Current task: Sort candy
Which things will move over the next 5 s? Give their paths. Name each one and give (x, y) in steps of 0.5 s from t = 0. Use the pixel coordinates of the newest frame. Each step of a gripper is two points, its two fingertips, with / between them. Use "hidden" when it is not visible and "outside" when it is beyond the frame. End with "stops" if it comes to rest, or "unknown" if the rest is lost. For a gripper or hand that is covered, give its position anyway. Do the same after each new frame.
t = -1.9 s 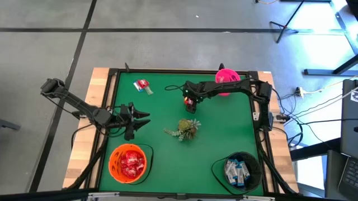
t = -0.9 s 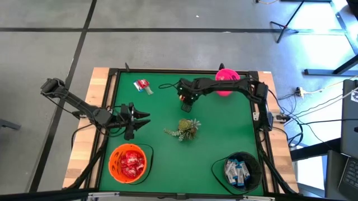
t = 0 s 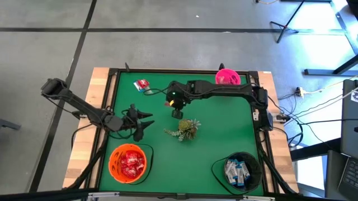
red candy packet: (168, 104) (163, 114) (162, 116) (159, 120) (154, 127) (128, 152) (124, 159) (128, 155) stops
robot's left gripper: (153, 115)/(154, 121) (155, 109)/(158, 118) (162, 112)/(164, 121) (163, 122)/(163, 122) (152, 128)/(152, 128) (129, 152)/(129, 152) (125, 159)/(125, 159) (124, 155)/(125, 161) (133, 117)/(134, 122) (142, 100)/(145, 106) (146, 91)/(150, 96)
robot's right gripper: (172, 107)/(172, 107) (167, 115)/(167, 115) (166, 117)/(166, 117) (167, 117)/(167, 117) (171, 111)/(171, 109) (178, 111)/(178, 110) (180, 111)/(180, 109) (180, 110)/(180, 109) (181, 108)/(181, 106) (184, 106)/(184, 104) (189, 106)/(189, 105)

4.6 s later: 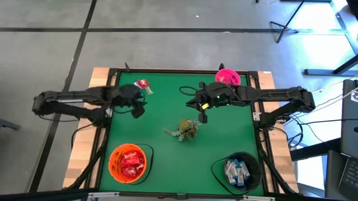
pale clear-wrapped candy: (148, 90) hidden hidden hidden (167, 106) (169, 110) (170, 114) (171, 115) (171, 114) (182, 103) (196, 96)
robot's left gripper: (144, 98)/(147, 103) (146, 92)/(150, 97) (149, 90)/(152, 95) (151, 95)/(151, 96) (163, 101)/(163, 101) (168, 115)/(168, 115) (169, 118)/(169, 118) (169, 118)/(169, 118) (170, 112)/(170, 117) (157, 93)/(159, 100) (150, 91)/(153, 98)
robot's right gripper: (186, 106)/(186, 104) (189, 107)/(189, 105) (189, 107)/(189, 106) (190, 108)/(190, 107) (188, 108)/(188, 107) (180, 114)/(180, 107) (171, 120)/(170, 109) (170, 118)/(170, 112) (171, 117)/(170, 115) (183, 103)/(183, 102) (214, 79)/(215, 78)

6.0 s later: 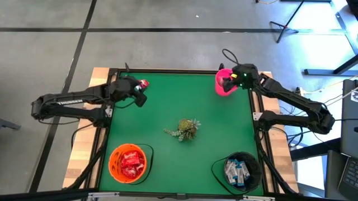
red candy packet: (143, 84) (143, 84) (143, 84) (143, 84) hidden (150, 97) (133, 140) (133, 149) (133, 157) stops
robot's left gripper: (142, 83)/(147, 88) (139, 83)/(144, 87) (141, 79)/(146, 82) (143, 84)/(147, 87) (146, 88)/(146, 88) (149, 99)/(149, 99) (131, 140)/(131, 140) (127, 158)/(127, 158) (128, 150)/(128, 156) (135, 126)/(135, 131) (136, 112)/(137, 117)
robot's right gripper: (223, 78)/(229, 75) (213, 80)/(217, 76) (211, 83)/(215, 79) (210, 86)/(213, 81) (208, 90)/(211, 85) stops

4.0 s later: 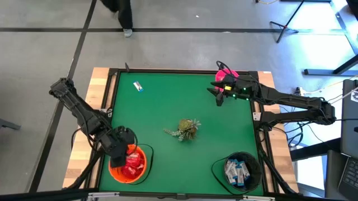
robot's left gripper: (128, 150)/(128, 156) (135, 126)/(135, 131) (136, 112)/(137, 117) (132, 104)/(134, 109) (130, 96)/(133, 100) (133, 88)/(140, 93) (132, 83)/(139, 87) (133, 82)/(140, 85) (131, 79)/(138, 81) (135, 89)/(142, 93) (143, 106)/(149, 112)

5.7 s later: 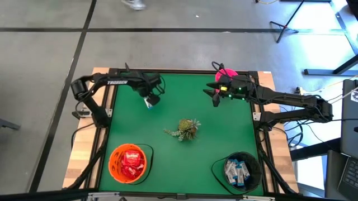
blue and white candy bar: (148, 103) (148, 103) (148, 103) (147, 104) (151, 102) hidden hidden hidden hidden hidden (170, 112)
robot's left gripper: (145, 94)/(151, 100) (144, 94)/(150, 99) (144, 97)/(150, 101) (146, 99)/(148, 101) (149, 99)/(149, 99) (163, 89)/(163, 89) (169, 87)/(169, 87) (168, 86)/(168, 86) (168, 86)/(168, 86) (162, 81)/(164, 85) (160, 93)/(162, 98)
robot's right gripper: (203, 90)/(206, 85) (203, 92)/(206, 87) (202, 94)/(205, 88) (202, 94)/(205, 88) (202, 94)/(205, 88) (195, 93)/(197, 87) (175, 90)/(178, 85) (165, 93)/(168, 88) (166, 92)/(166, 91) (165, 97)/(165, 96) (179, 93)/(180, 91)

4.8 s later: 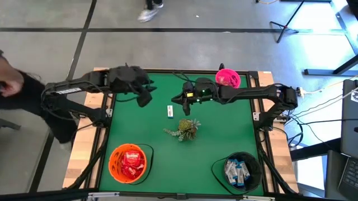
blue and white candy bar: (170, 112) (170, 112) (170, 112) (170, 111) (170, 110) (170, 109) (170, 109) (172, 110) (173, 111) (187, 118) (206, 130)
robot's left gripper: (154, 82)/(156, 87) (168, 106)/(169, 111) (170, 114)/(170, 119) (170, 113)/(170, 120) (170, 116)/(170, 117) (171, 114)/(171, 114) (167, 113)/(167, 113) (169, 115)/(169, 115) (170, 112)/(170, 113) (163, 101)/(164, 109) (148, 89)/(151, 97)
robot's right gripper: (171, 100)/(171, 99) (192, 85)/(192, 83) (192, 88)/(193, 86) (192, 88)/(193, 86) (193, 88)/(193, 87) (192, 88)/(193, 87) (178, 107)/(178, 100) (171, 115)/(170, 104) (170, 113)/(169, 111) (182, 115)/(182, 114) (221, 147)/(220, 146)

